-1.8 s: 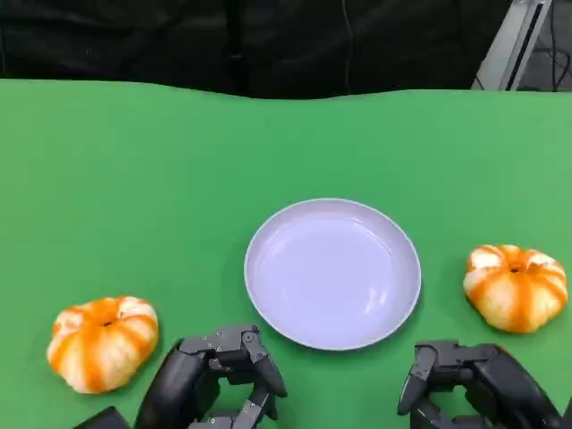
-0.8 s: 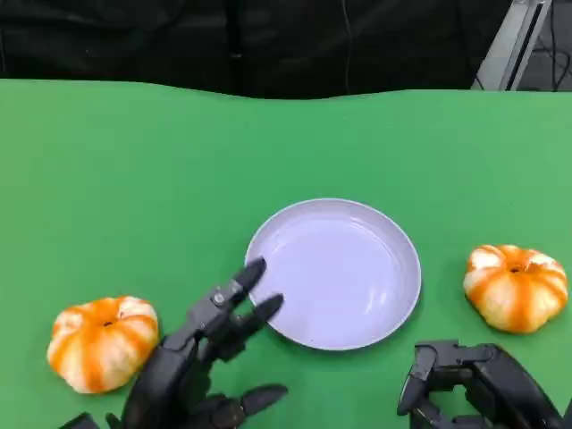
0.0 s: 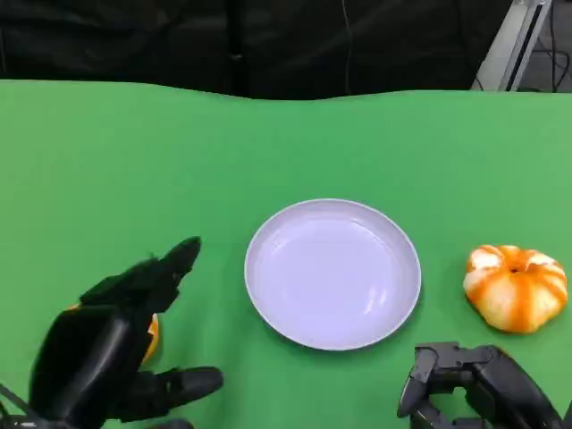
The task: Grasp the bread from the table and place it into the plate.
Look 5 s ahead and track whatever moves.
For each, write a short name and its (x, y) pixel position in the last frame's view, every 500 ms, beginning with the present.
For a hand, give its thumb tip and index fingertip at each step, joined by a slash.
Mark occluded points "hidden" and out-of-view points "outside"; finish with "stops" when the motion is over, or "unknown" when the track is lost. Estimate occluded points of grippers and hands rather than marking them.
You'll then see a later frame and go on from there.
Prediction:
orange striped bread roll: (103, 344) (103, 344) (103, 344) (102, 343) (101, 342) (100, 341) (100, 340) (153, 306) (206, 269) (239, 262) (265, 262)
left robot hand: (221, 377)/(198, 240) (183, 377)/(156, 257) (146, 376)/(115, 274) (140, 376)/(114, 289) (134, 376)/(112, 304) (128, 376)/(111, 319) (127, 377)/(110, 320) (171, 355)/(157, 294) (218, 324)/(209, 261) (247, 317)/(241, 254) (272, 316)/(268, 254)

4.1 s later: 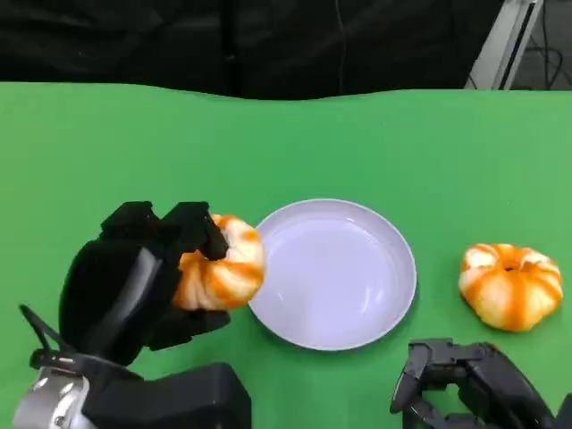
orange striped bread roll: (217, 262) (244, 262) (271, 262) (296, 265) (312, 274) (321, 263) (326, 265) (334, 282) (341, 296) stops
left robot hand: (227, 318)/(219, 255) (252, 317)/(246, 254) (277, 316)/(274, 253) (301, 317)/(299, 256) (315, 324)/(317, 263) (319, 309)/(327, 250) (322, 303)/(336, 241) (327, 308)/(347, 242) (335, 307)/(357, 238) (331, 264)/(354, 198) (271, 251)/(304, 182)
right robot hand: (406, 401)/(393, 411) (404, 402)/(392, 411) (403, 402)/(390, 412) (400, 403)/(388, 412) (397, 408)/(384, 417) (395, 410)/(381, 419) (394, 409)/(379, 418) (393, 409)/(377, 418) stops

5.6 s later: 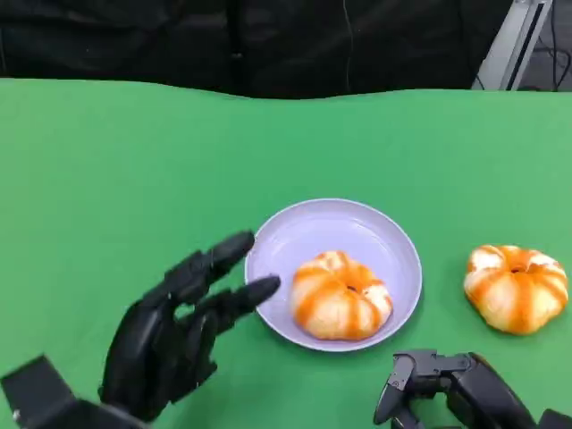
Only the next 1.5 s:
left robot hand: (213, 315)/(252, 236) (244, 340)/(261, 266) (256, 360)/(272, 309) (245, 369)/(281, 347)

